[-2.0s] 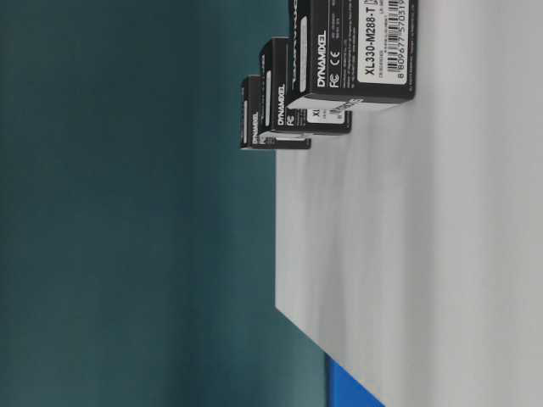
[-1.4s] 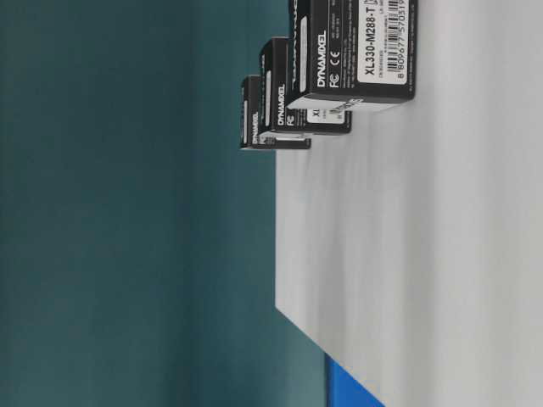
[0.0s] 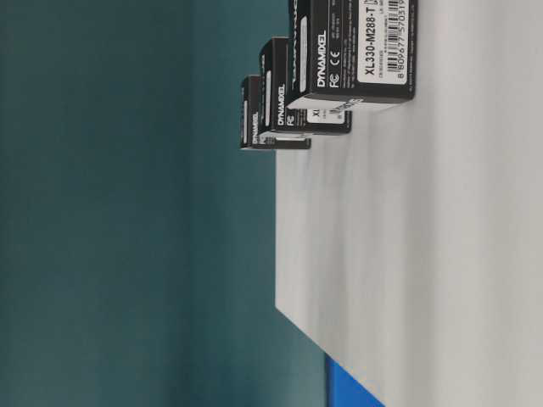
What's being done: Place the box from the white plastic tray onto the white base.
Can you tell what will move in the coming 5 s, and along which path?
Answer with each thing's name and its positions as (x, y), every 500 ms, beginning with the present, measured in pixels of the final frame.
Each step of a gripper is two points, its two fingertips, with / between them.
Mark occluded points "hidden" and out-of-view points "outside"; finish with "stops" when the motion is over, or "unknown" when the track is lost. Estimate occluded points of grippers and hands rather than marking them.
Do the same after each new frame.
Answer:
black and white Dynamixel box: hidden hidden hidden hidden hidden hidden hidden (396, 13) (442, 20) (451, 20) (451, 20)
black robot gripper: outside outside outside outside outside outside outside (319, 3)/(336, 0) (363, 10)/(384, 0) (357, 9)/(377, 0) (273, 12)/(288, 0)

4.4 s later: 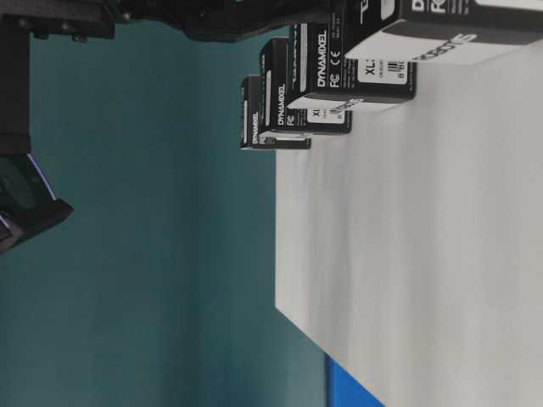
black robot gripper: (373, 8)/(395, 0) (289, 12)/(305, 0) (205, 15)/(215, 0) (120, 19)/(125, 0) outside outside outside outside outside outside outside

